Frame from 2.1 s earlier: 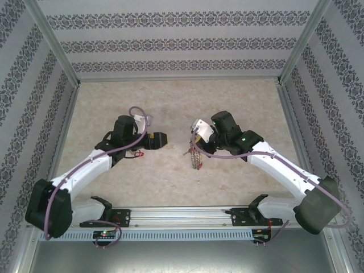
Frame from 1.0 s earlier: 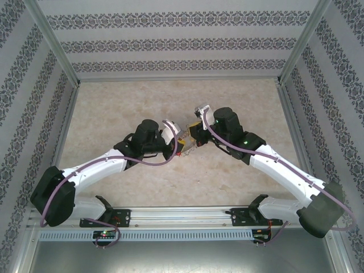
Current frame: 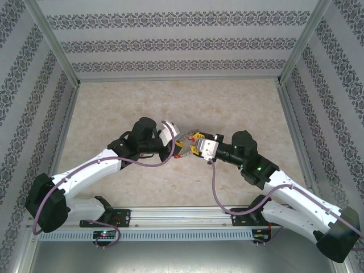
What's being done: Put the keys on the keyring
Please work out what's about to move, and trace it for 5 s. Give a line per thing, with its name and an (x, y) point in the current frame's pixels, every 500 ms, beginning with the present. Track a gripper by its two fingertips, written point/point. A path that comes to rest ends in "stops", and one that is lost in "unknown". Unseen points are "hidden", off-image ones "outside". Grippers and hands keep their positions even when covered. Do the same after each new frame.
large metal keyring with keys: (187, 143) (188, 139) (189, 135) (190, 139) (189, 140) stops
robot's left gripper: (183, 145)/(184, 147) (183, 137)/(184, 139) (183, 138)/(184, 139) (185, 140)/(186, 142) (186, 142)/(187, 143) (186, 142)/(187, 143) (187, 143)/(188, 144) stops
robot's right gripper: (191, 145)/(193, 137) (193, 143)/(196, 139) (192, 145)/(195, 138) (189, 136)/(190, 130) (188, 135)/(189, 129) (190, 137)/(190, 132) (190, 134)/(191, 130) (190, 137)/(191, 132) (189, 141)/(189, 136) (190, 136)/(190, 134) (192, 134)/(192, 133)

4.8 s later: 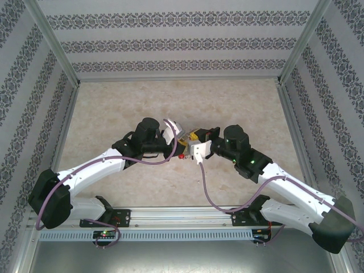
large metal keyring with keys: (190, 143) (192, 143) (196, 148) (194, 153) (190, 154) (192, 157) (193, 158) (189, 156) (158, 136) (126, 115) (98, 125)
robot's left gripper: (187, 145)/(188, 146) (184, 139)/(190, 150) (177, 136)/(181, 149) (184, 137)/(186, 146) (188, 141)/(190, 148) (190, 142)/(190, 146) (191, 143)/(191, 145) (189, 144)/(189, 144) (168, 139)/(168, 140) (113, 109)/(114, 109) (89, 115)/(89, 115)
robot's right gripper: (192, 134)/(192, 134) (194, 132)/(194, 132) (197, 136)/(197, 136) (194, 143)/(194, 143) (194, 144)/(194, 144) (192, 145)/(192, 145) (191, 144)/(191, 144) (190, 146)/(191, 138) (187, 151)/(189, 139) (168, 145)/(172, 136) (146, 155)/(148, 147)

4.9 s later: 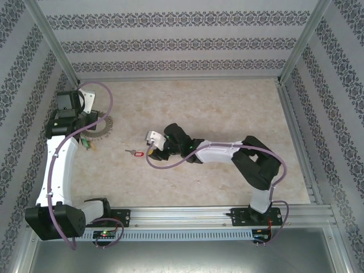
large metal keyring with keys: (98, 125) (101, 126) (110, 122) (123, 126) (135, 129) (139, 133) (141, 135) (145, 136) (144, 134) (145, 134) (155, 141)
key with red tag: (135, 153) (134, 153) (133, 152) (156, 159) (179, 166) (183, 167) (183, 167) (183, 167) (182, 167) (182, 166) (185, 161)
robot's left gripper: (89, 114)/(89, 114) (92, 116)/(92, 116) (97, 117)/(97, 117) (102, 118)/(102, 118) (123, 120)/(123, 120) (134, 123)/(134, 123) (136, 124)/(136, 124) (136, 124)/(137, 124) (137, 126)/(137, 126) (137, 127)/(137, 127) (141, 130)/(141, 130)
robot's right gripper: (149, 152)/(152, 144) (139, 161)/(141, 153) (136, 159)/(138, 152) (160, 166)/(160, 163) (183, 167)/(186, 161) (186, 160)/(191, 158) (185, 164)/(190, 163) (184, 166)/(189, 165) (183, 163)/(186, 163) (181, 164)/(184, 164) (185, 161)/(185, 161)

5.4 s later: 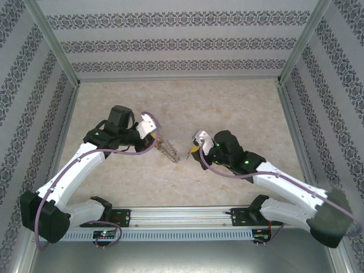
large metal keyring with keys: (167, 148) (180, 155) (190, 160) (192, 159) (194, 158) (195, 157) (191, 156) (191, 157) (193, 157) stops
key with red tag: (190, 154) (192, 151) (194, 149) (195, 149) (196, 148) (196, 148) (196, 149) (196, 149) (197, 148) (200, 146) (197, 147)
robot's left gripper: (159, 140)/(159, 140) (182, 151)/(182, 151) (191, 149)/(191, 149) stops
robot's right gripper: (191, 151)/(191, 151) (194, 151)/(194, 151) (193, 150)/(193, 150) (196, 149)/(196, 149) (197, 147)/(197, 147) (196, 147)/(196, 147) (195, 148)/(195, 148) (197, 148)/(197, 148) (196, 145)/(196, 145) (198, 143)/(198, 143) (196, 146)/(196, 146)

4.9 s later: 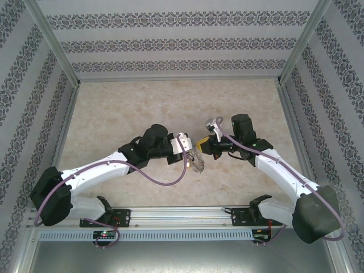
large metal keyring with keys: (195, 159) (194, 158) (192, 155) (196, 160) (199, 164) (198, 164) (198, 165) (200, 165) (200, 165) (200, 164) (201, 162)
key with red tag: (197, 147) (195, 147) (195, 148) (197, 152) (198, 157) (199, 158) (200, 159) (201, 157) (201, 157) (201, 157) (203, 154)
robot's left gripper: (191, 147)/(191, 148) (192, 145)/(192, 146) (193, 145)/(193, 145) (195, 149)/(195, 149) (196, 151)/(196, 152) (198, 148)/(198, 152) (200, 148)/(200, 155) (198, 150)/(198, 157) (200, 150)/(200, 154) (200, 152)/(200, 152) (202, 151)/(202, 151)
robot's right gripper: (197, 145)/(197, 145) (195, 148)/(196, 146) (201, 149)/(204, 144) (203, 150)/(204, 144) (200, 152)/(201, 145) (200, 152)/(200, 152) (202, 154)/(202, 154) (203, 153)/(203, 152) (203, 153)/(203, 153) (202, 153)/(202, 153) (209, 149)/(211, 143)

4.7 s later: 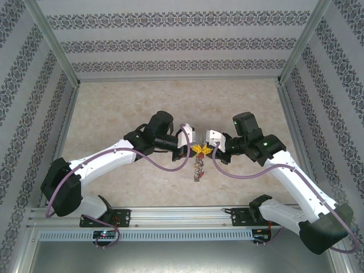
robot's right gripper: (203, 152)/(203, 151) (211, 149)/(212, 143) (208, 150)/(209, 147) (206, 151)/(206, 151) (204, 151)/(203, 150) (212, 152)/(213, 147) (210, 151)/(211, 144) (208, 150)/(209, 144) (208, 153)/(209, 146) (207, 152)/(207, 149) (207, 152)/(207, 152)

